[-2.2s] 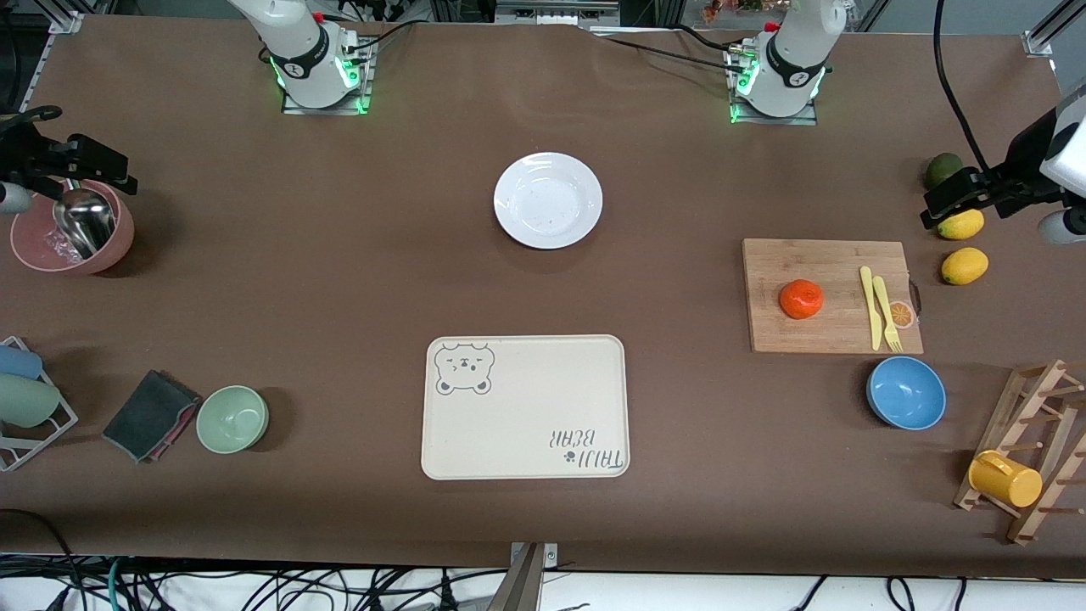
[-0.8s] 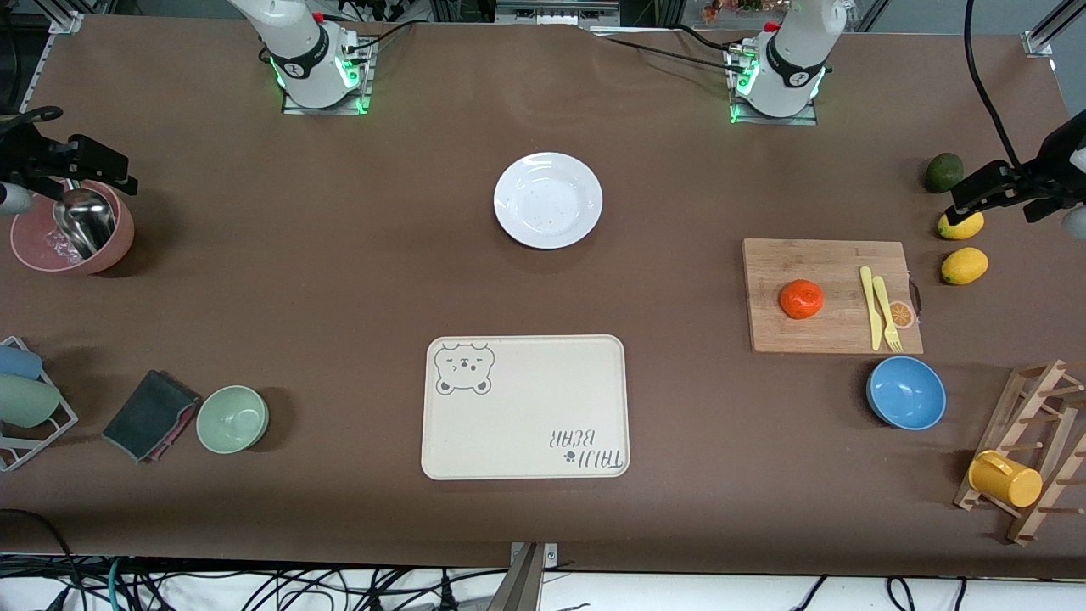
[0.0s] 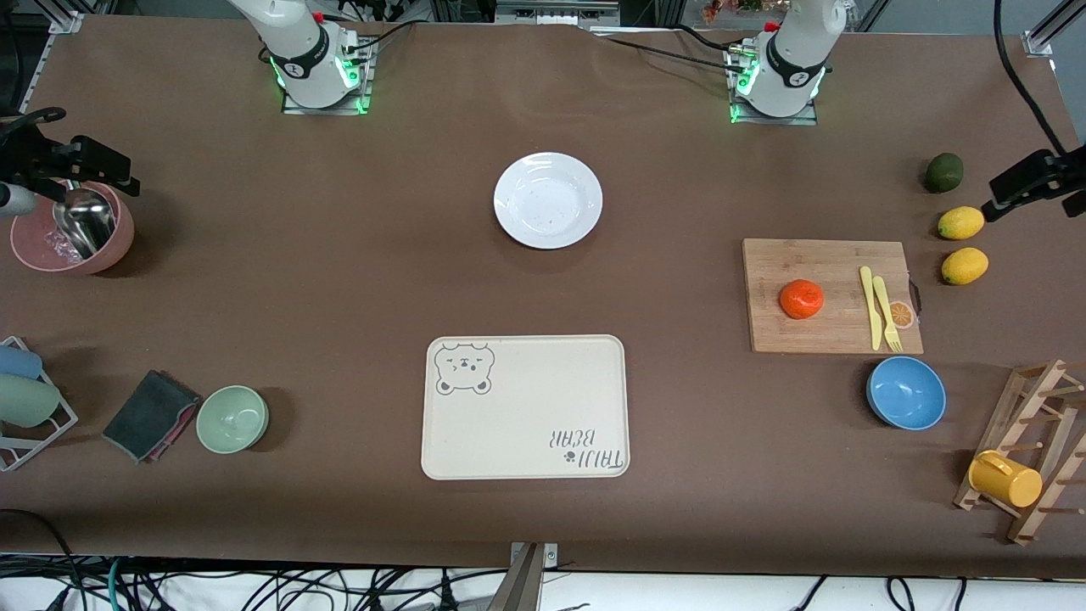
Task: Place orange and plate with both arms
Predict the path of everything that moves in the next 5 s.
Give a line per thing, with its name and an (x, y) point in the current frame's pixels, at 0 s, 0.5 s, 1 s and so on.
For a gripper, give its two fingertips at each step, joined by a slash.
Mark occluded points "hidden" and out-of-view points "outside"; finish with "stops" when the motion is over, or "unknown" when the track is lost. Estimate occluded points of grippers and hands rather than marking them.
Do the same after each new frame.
orange: (801, 299) (801, 299) (801, 299) (801, 299) (801, 299) (801, 299) (801, 299) (801, 299) (793, 304) (697, 277) (602, 222)
robot's left gripper: (987, 214)/(1063, 210) (966, 219)/(1039, 217) (960, 219)/(1034, 217) (936, 249)/(1003, 247) (882, 282)/(939, 281) (828, 305)/(879, 306) (788, 299)/(833, 298) (781, 302)/(824, 301) (783, 307)/(818, 307) (687, 289)/(724, 290) (570, 215)/(606, 218)

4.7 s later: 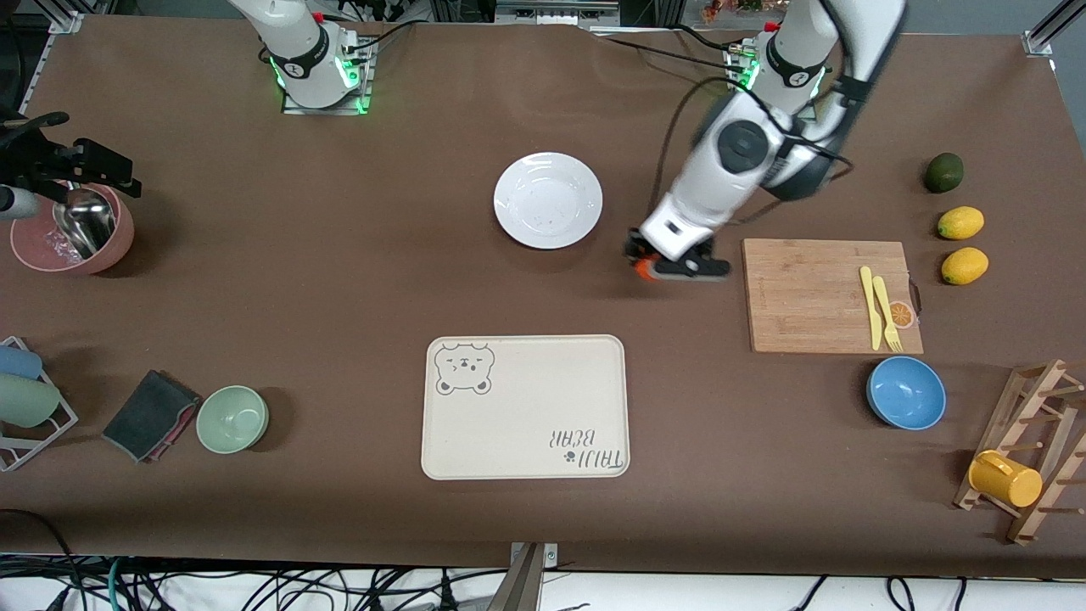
orange: (650, 261) (576, 201) (557, 194) stops
robot's left gripper: (637, 264)/(674, 266) (552, 194)/(587, 198) (531, 195)/(564, 197) (532, 198)/(573, 199) (572, 229)/(619, 222) (681, 284)/(731, 275) (801, 305)/(854, 293) (850, 289)/(902, 279) (896, 247)/(955, 237) (927, 226)/(990, 215) (937, 228)/(1000, 212)
robot's right gripper: (68, 195)/(135, 191) (69, 195)/(136, 191) (69, 195)/(136, 191) (69, 195)/(136, 190) (78, 195)/(145, 189) (161, 205)/(218, 192) (314, 220)/(358, 198) (393, 243)/(420, 219) (462, 241)/(484, 217) (495, 241)/(520, 216) (496, 240)/(519, 217)

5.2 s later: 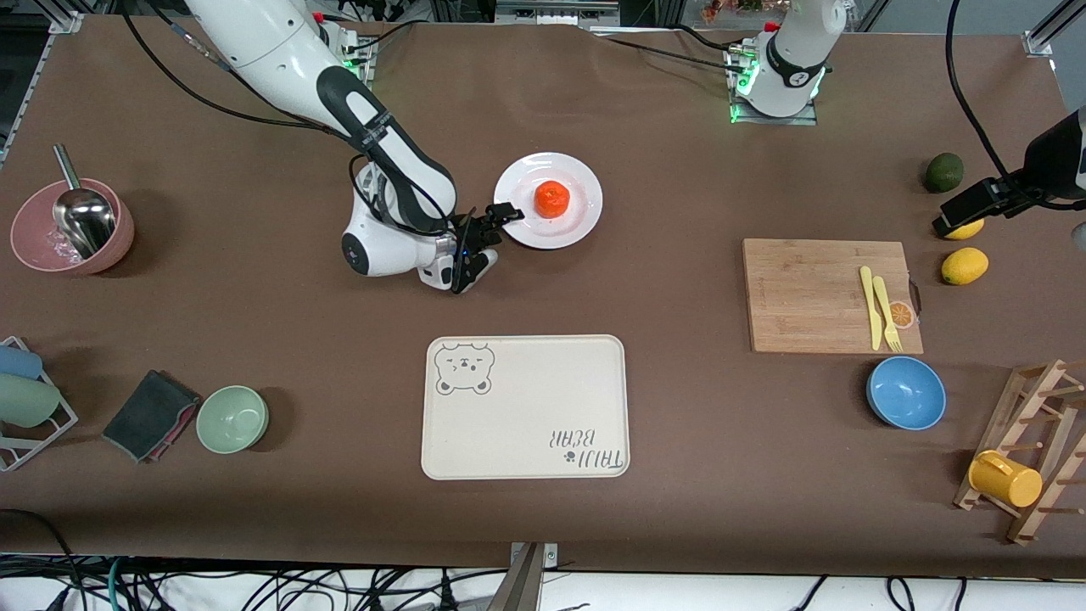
orange: (551, 199) (552, 198) (560, 194) (566, 210) (569, 265) (573, 329) (577, 375) (577, 392) stops
white plate: (548, 200) (549, 200) (557, 196) (559, 213) (554, 274) (551, 340) (555, 381) (556, 397) stops
robot's right gripper: (499, 237)/(520, 215) (511, 228)/(520, 220) (518, 222)/(520, 219) (523, 227)/(524, 226) (504, 283)/(505, 282) (500, 364)/(501, 363) (504, 395)/(505, 395) (501, 395)/(505, 394) (482, 397)/(499, 392) (423, 393)/(461, 372) (320, 371)/(371, 343)

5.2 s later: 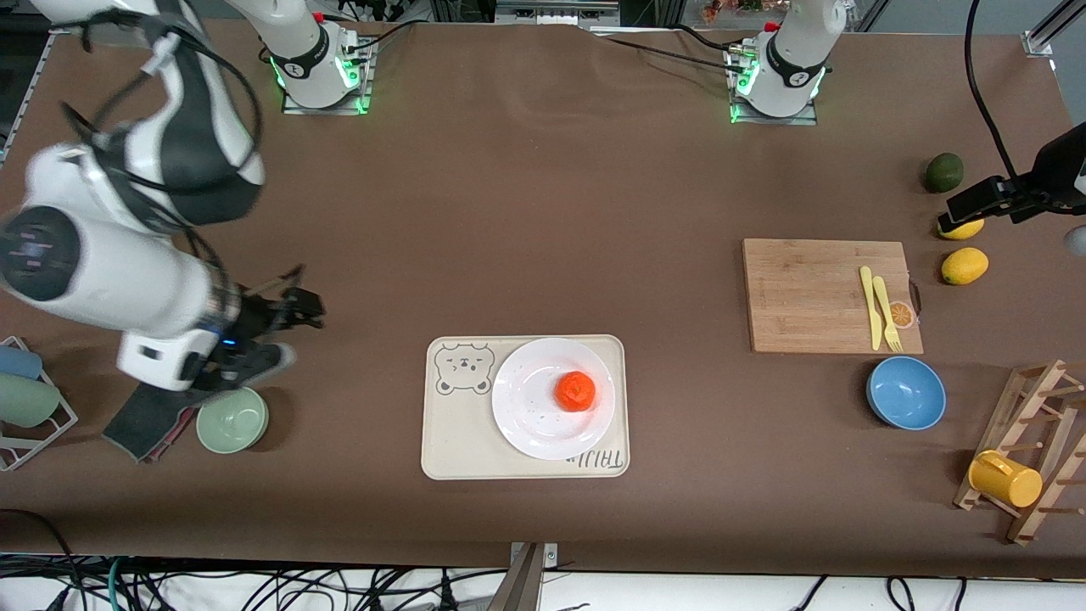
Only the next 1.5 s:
robot's right gripper: (256, 348)/(313, 323) (98, 272)/(170, 256) (109, 201)/(171, 200) (118, 211)/(181, 209)

